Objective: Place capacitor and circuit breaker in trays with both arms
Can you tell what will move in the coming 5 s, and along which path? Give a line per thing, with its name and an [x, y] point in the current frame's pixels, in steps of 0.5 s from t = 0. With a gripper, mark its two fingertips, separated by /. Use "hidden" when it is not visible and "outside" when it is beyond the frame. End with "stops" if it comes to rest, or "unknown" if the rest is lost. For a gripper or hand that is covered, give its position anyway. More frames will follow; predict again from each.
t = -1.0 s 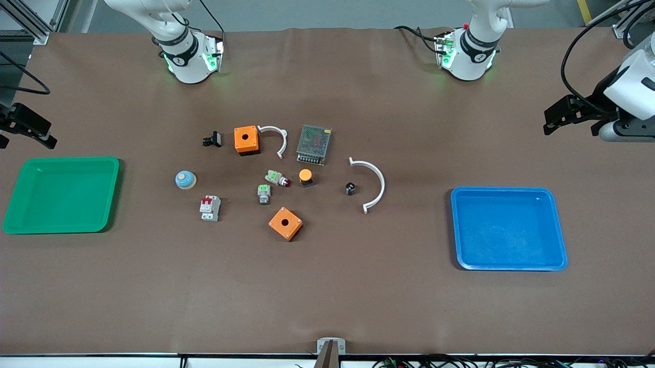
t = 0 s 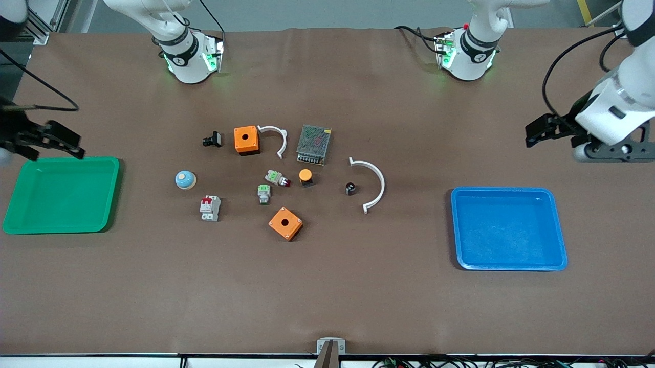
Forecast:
white and red circuit breaker: [210, 209] [210, 209] [210, 209] [210, 209] [210, 209] [210, 209] [210, 209] [210, 209] [174, 206] [111, 200] [48, 195]
robot's left gripper: [526, 146]/[568, 146] [469, 185]/[503, 176] [396, 199]/[425, 187] [355, 194]/[379, 179] [340, 194]/[359, 177] [344, 194]/[358, 181] [346, 193]/[354, 186] [346, 199]/[353, 192] [405, 209]/[415, 204] [460, 212]/[470, 209] [504, 222]/[514, 220]
robot's right gripper: [45, 159]/[86, 157] [125, 175]/[162, 175] [156, 186]/[191, 185] [178, 196]/[209, 195] [182, 203]/[212, 202] [184, 206]/[213, 204] [191, 204]/[218, 202] [200, 206]/[218, 205] [200, 208]/[211, 207] [132, 201]/[144, 200] [37, 194]/[50, 193]

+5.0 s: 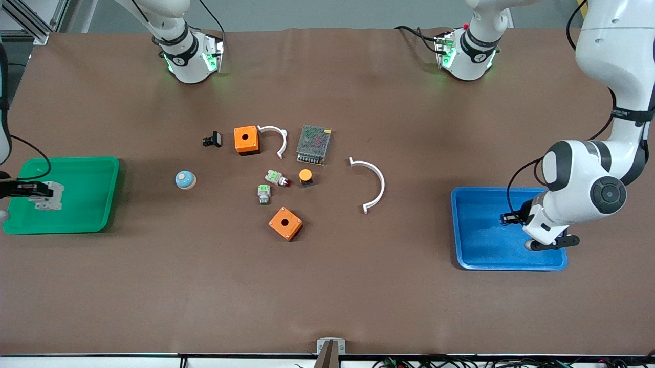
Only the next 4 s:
robot's left gripper: [504, 222]/[514, 220] [509, 226]/[520, 225] [512, 229]/[541, 227] [539, 205]/[577, 203] [565, 165]/[610, 162] [554, 150]/[600, 149] [559, 140]/[604, 138] stops
robot's right gripper: [37, 194]/[50, 193] [30, 198]/[42, 198] [50, 199]/[62, 199] [39, 199]/[58, 198] outside/[33, 175] [55, 172]/[90, 174] [25, 163]/[66, 166] outside/[40, 160] [2, 152]/[45, 155]

